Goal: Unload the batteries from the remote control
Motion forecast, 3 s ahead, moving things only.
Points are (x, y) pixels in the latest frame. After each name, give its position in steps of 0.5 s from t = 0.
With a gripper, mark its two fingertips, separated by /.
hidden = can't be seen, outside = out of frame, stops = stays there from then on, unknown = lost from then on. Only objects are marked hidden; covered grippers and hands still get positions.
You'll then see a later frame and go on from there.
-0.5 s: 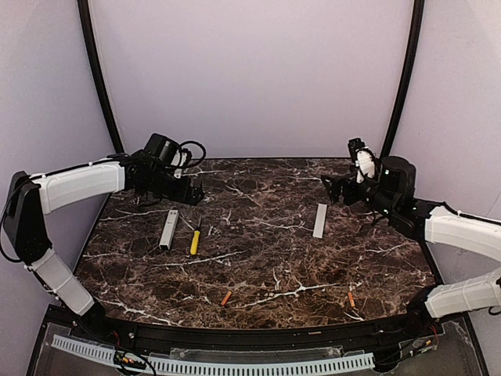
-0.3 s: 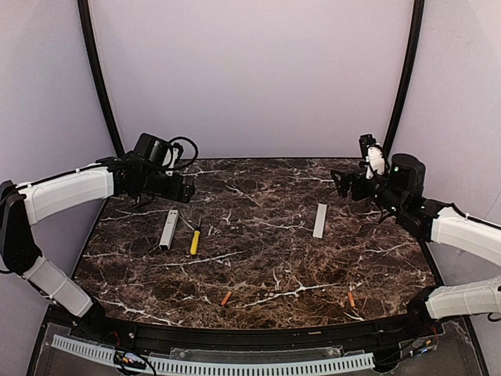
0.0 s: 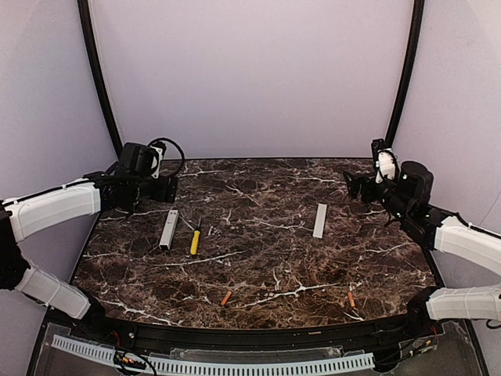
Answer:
robot's left gripper: (146, 179)/(175, 185) (114, 193)/(143, 195) (103, 204)/(129, 204) (109, 202)/(135, 203) (112, 203)/(139, 205) stops
robot's right gripper: (345, 172)/(374, 165) (374, 183)/(403, 185) (383, 202)/(410, 206) (382, 197)/(408, 200) (375, 195)/(400, 193) stops

